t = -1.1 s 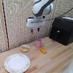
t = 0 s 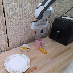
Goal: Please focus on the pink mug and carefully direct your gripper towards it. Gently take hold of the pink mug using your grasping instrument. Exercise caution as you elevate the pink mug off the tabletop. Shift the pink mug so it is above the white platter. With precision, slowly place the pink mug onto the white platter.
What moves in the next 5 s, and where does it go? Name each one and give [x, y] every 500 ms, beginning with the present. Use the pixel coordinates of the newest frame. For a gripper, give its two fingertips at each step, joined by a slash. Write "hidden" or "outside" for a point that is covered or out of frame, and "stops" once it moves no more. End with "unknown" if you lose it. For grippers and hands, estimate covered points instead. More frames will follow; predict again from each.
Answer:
pink mug: [39, 43] [39, 43] [39, 43] [39, 43] [39, 43] [39, 42] [38, 42] [37, 40] [35, 36] [32, 32] [27, 36]
gripper: [42, 32]/[36, 33] [45, 33]/[39, 34] [45, 35]/[39, 35] [44, 38]/[39, 38] [45, 40]/[39, 41] [44, 42]/[39, 43] [43, 41]/[40, 41] [42, 39]/[42, 39] [41, 32]/[41, 32] [36, 28]/[36, 28] [29, 30]/[29, 30]

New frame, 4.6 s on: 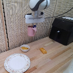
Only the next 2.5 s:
pink mug: [32, 31] [26, 37] [21, 43] [16, 49] [16, 57] [16, 59]
gripper: [35, 28]/[35, 28] [28, 30]/[27, 30] [22, 36]/[21, 36] [19, 44]/[19, 44] [19, 52]/[19, 52] [19, 54]/[19, 55]

